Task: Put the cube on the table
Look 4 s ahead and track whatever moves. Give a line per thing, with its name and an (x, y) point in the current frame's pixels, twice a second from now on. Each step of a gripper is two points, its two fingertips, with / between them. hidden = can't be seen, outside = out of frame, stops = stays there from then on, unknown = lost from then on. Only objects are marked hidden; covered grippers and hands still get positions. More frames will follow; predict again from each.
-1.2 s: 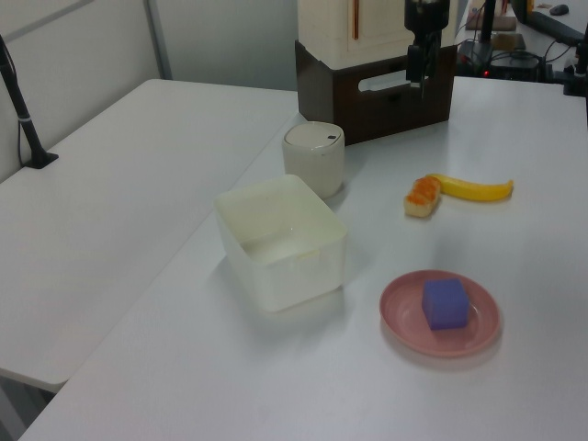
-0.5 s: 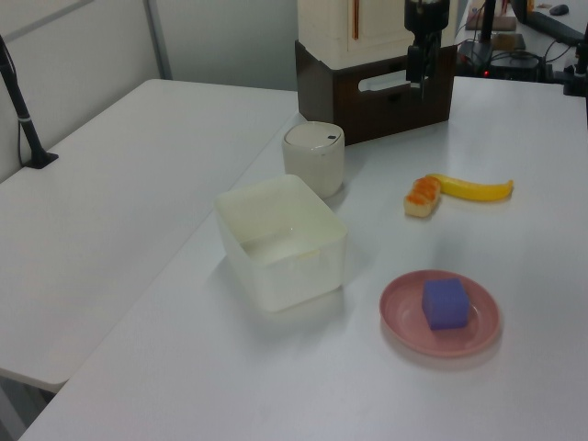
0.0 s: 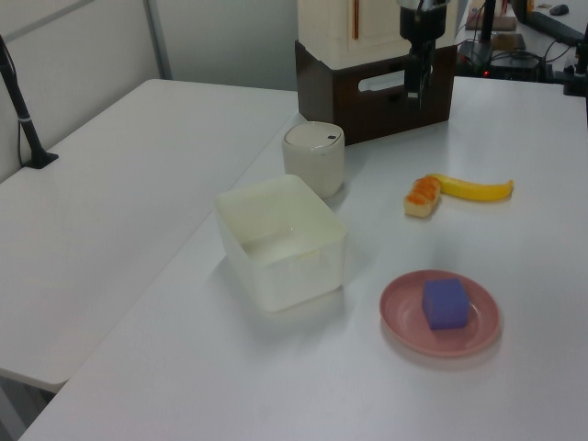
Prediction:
purple cube: (446, 304) (446, 304) (446, 304) (446, 304) (445, 304) (442, 299) (437, 266) (413, 221) (392, 218)
robot gripper: (413, 97)/(419, 108) (417, 141)/(419, 137) (444, 219)/(439, 202) (459, 271)/(450, 251) (464, 305)/(452, 284) (452, 303)/(445, 283) (446, 268)/(439, 251) (420, 218)/(415, 205) (407, 181)/(401, 169)

